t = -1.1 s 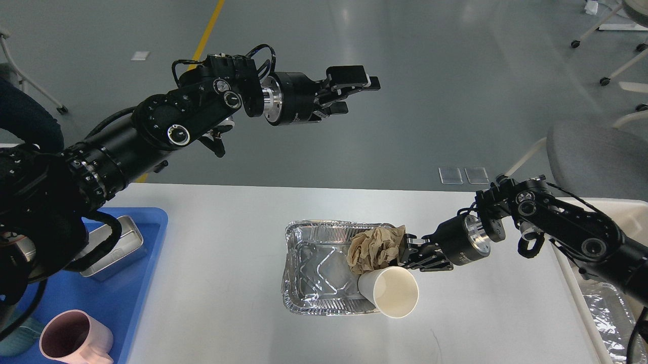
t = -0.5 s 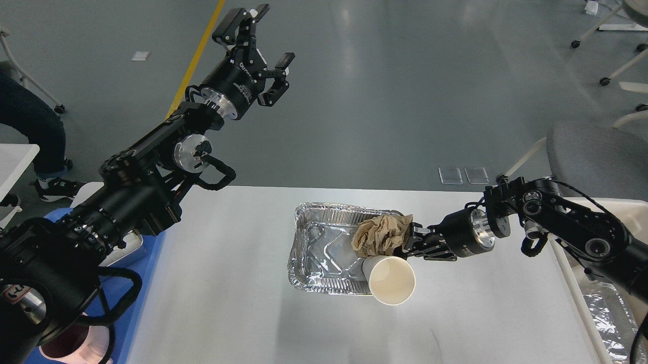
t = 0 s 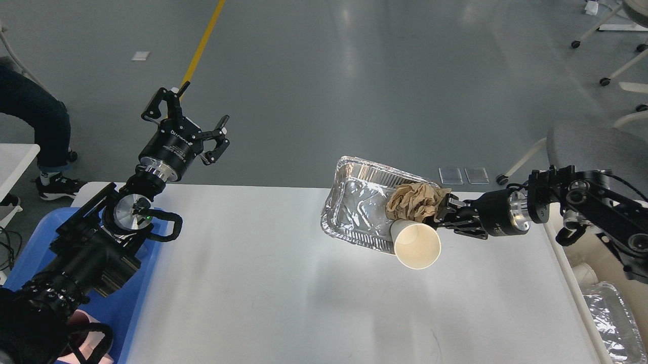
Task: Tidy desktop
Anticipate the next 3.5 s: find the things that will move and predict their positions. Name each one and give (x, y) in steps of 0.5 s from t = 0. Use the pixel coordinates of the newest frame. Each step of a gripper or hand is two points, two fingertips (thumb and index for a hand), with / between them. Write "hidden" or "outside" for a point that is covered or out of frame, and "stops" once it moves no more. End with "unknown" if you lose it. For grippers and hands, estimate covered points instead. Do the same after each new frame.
aluminium foil tray: (381, 205) (470, 187) (544, 190) (613, 204) (627, 241) (607, 315) (607, 316) hidden
white paper cup: (415, 243) (486, 229) (549, 229) (601, 239) (609, 263) hidden hidden hidden
crumpled brown paper: (415, 202) (499, 197) (570, 210) (634, 231) (638, 264) (607, 324) (607, 326) hidden
human hand: outside outside outside (13, 101)/(19, 107) (20, 118)/(25, 126) (16, 127)/(20, 136) (1, 110)/(0, 127) outside
robot's left gripper: (191, 85)/(225, 115) (172, 94)/(206, 124) (145, 94)/(179, 125) (131, 97)/(166, 128) (130, 99)/(164, 130) (129, 95)/(164, 127) (121, 80)/(158, 112) unknown
robot's right gripper: (425, 218)/(425, 218) (514, 220)/(514, 220) (573, 234)/(573, 234) (647, 254)/(647, 254) outside outside (575, 108)/(548, 145) unknown

